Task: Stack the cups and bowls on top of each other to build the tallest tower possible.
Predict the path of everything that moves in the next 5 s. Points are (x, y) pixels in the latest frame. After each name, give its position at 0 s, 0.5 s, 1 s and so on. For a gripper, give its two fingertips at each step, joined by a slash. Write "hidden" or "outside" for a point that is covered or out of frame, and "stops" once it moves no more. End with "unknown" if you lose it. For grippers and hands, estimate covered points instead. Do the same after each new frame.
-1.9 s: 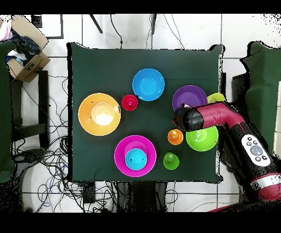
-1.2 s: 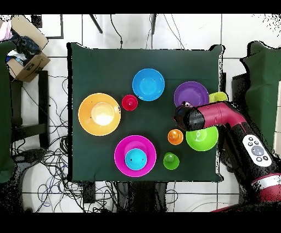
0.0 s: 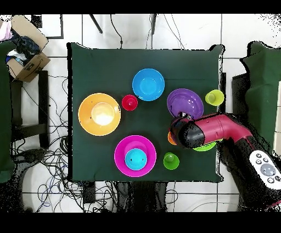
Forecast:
purple bowl: (185, 105) (173, 116) (166, 129) (163, 139) (152, 145) (152, 153) (149, 161) (149, 165) (151, 168) (152, 170) (152, 170)
gripper: (175, 119)/(175, 119) (161, 131)/(161, 131) (154, 141)/(154, 141) (149, 149)/(149, 149) (137, 154)/(137, 154) (136, 160)/(136, 160) (133, 168)/(133, 168) (133, 170)/(133, 170) (135, 172)/(135, 172) (137, 174)/(137, 174) (138, 173)/(138, 173)

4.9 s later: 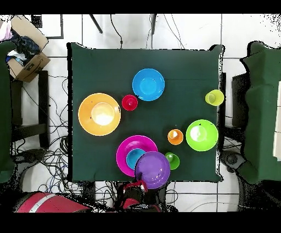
purple bowl: (152, 170) (150, 170) (148, 170) (148, 170) (148, 170) (148, 171) (147, 171) (146, 171) (144, 170) (141, 167) (137, 162)
gripper: (138, 174)/(138, 174) (134, 172)/(134, 172) (131, 173)/(131, 173) (132, 171)/(132, 171) (132, 171)/(132, 171) (133, 171)/(133, 171) (132, 172)/(132, 172) (130, 171)/(130, 171) (129, 171)/(129, 171) (125, 168)/(126, 168) (119, 166)/(127, 166)

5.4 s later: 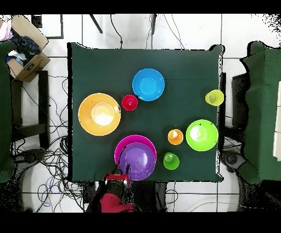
purple bowl: (137, 161) (135, 162) (135, 162) (134, 162) (134, 162) (135, 162) (135, 159) (134, 154) stops
gripper: (118, 164)/(126, 164) (118, 162)/(126, 162) (116, 164)/(125, 164) (107, 170)/(116, 169) (100, 181)/(108, 178) (112, 178)/(119, 175) (118, 182)/(125, 179) (120, 184)/(127, 181) (119, 184)/(126, 180) (118, 181)/(123, 176) (113, 174)/(118, 169)

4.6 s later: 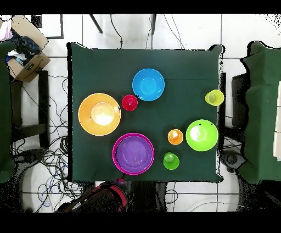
purple bowl: (134, 154) (134, 154) (137, 152) (138, 151) (139, 150) (140, 149) (145, 147) (144, 149) stops
large magenta bowl: (133, 154) (133, 153) (133, 153) (134, 152) (135, 152) (136, 151) (139, 149) stops
gripper: (117, 180)/(122, 175) (113, 173)/(117, 167) (114, 166)/(118, 160) (116, 165)/(120, 159) (117, 164)/(121, 159) (118, 164)/(122, 158) (120, 163)/(125, 158) (121, 165)/(125, 160) stops

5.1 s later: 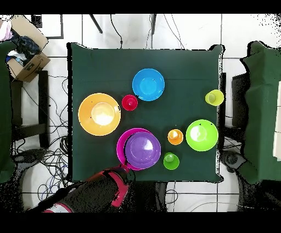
purple bowl: (143, 150) (143, 150) (143, 150) (141, 151) (138, 147) (137, 147) (139, 145) (144, 143) (146, 141) (148, 139) (148, 125)
large magenta bowl: (137, 149) (137, 149) (137, 149) (136, 150) (135, 148) (135, 148) (135, 147) (137, 144) (138, 141) (140, 138) (140, 126)
gripper: (121, 166)/(125, 161) (121, 166)/(126, 160) (122, 165)/(126, 160) (123, 164)/(126, 160) (126, 161)/(126, 161) (126, 161)/(126, 161) (124, 159)/(124, 159) (120, 152)/(120, 152) (121, 149)/(121, 149) (123, 147)/(123, 147) (127, 139)/(127, 139)

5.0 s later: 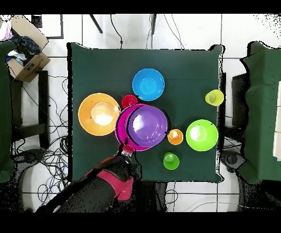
purple bowl: (148, 126) (151, 112) (148, 99) (149, 90) (156, 85) (162, 82) (160, 85) (156, 84) (156, 84) (156, 82) (156, 81)
large magenta bowl: (140, 127) (145, 115) (143, 103) (144, 94) (149, 88) (154, 83) (152, 80) (149, 80) (149, 80) (148, 79) (148, 77)
gripper: (126, 140)/(126, 140) (135, 131)/(135, 131) (137, 123)/(137, 123) (137, 113)/(137, 113) (139, 104)/(139, 104) (141, 99)/(141, 99) (136, 95)/(136, 95) (132, 93)/(132, 93) (134, 94)/(134, 94) (133, 94)/(133, 94) (136, 92)/(136, 92)

